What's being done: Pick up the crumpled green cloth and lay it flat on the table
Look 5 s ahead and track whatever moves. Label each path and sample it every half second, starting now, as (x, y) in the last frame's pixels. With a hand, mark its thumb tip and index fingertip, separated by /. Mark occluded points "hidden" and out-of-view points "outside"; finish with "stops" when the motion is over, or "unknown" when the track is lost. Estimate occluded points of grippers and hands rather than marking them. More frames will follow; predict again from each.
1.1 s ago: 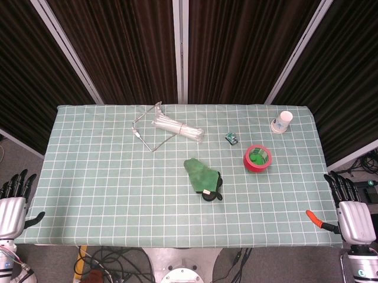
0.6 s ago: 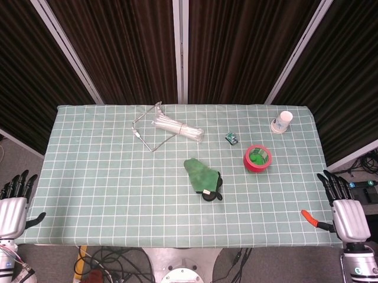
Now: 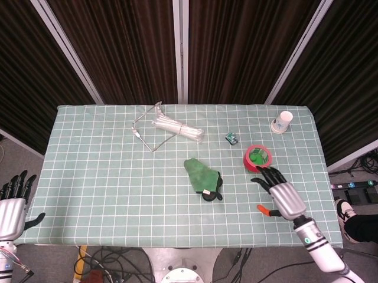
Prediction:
green cloth with black edging: (203, 179) (203, 179) (201, 179) (199, 179) (191, 180) (175, 176) (168, 164) (159, 160) (152, 159) stops
left robot hand: (44, 214)/(35, 175) (40, 215)/(30, 176) (35, 215)/(25, 177) (37, 212)/(27, 174) (52, 200)/(43, 164) (86, 182)/(81, 152) (118, 175)/(114, 151) (134, 177)/(130, 157) (135, 179)/(131, 161) (131, 179)/(126, 163) (128, 175)/(122, 166)
right robot hand: (258, 206)/(251, 180) (222, 196)/(212, 175) (211, 192)/(198, 175) (206, 192)/(197, 182) (198, 182)/(191, 174) (183, 163)/(177, 154) (168, 152)/(163, 143) (152, 149)/(149, 140) (146, 148)/(144, 139) (147, 147)/(145, 138) (150, 147)/(148, 139)

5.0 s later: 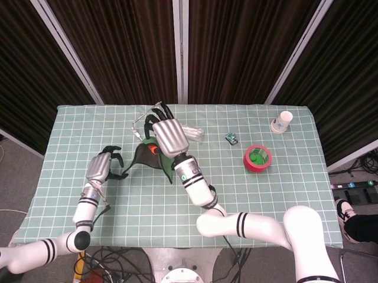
green cloth with black edging: (151, 157) (154, 158) (153, 151) (151, 147) (153, 161) (161, 173) (165, 183) (169, 190) (171, 198) stops
left robot hand: (128, 175)/(122, 166) (117, 163)/(113, 162) (108, 145)/(103, 148) (105, 139)/(99, 143) (111, 162)/(105, 166) (119, 185)/(114, 187) (125, 200)/(122, 195) (130, 212)/(132, 187) (127, 215)/(134, 187) (123, 208)/(130, 180) (89, 187)/(89, 159)
right robot hand: (150, 147)/(148, 139) (164, 150)/(160, 140) (177, 147)/(173, 135) (184, 147)/(180, 137) (191, 166)/(186, 157) (197, 189)/(190, 181) (201, 207)/(194, 199) (205, 218)/(197, 212) (210, 227)/(200, 218) (209, 234)/(194, 199) (260, 192)/(253, 160)

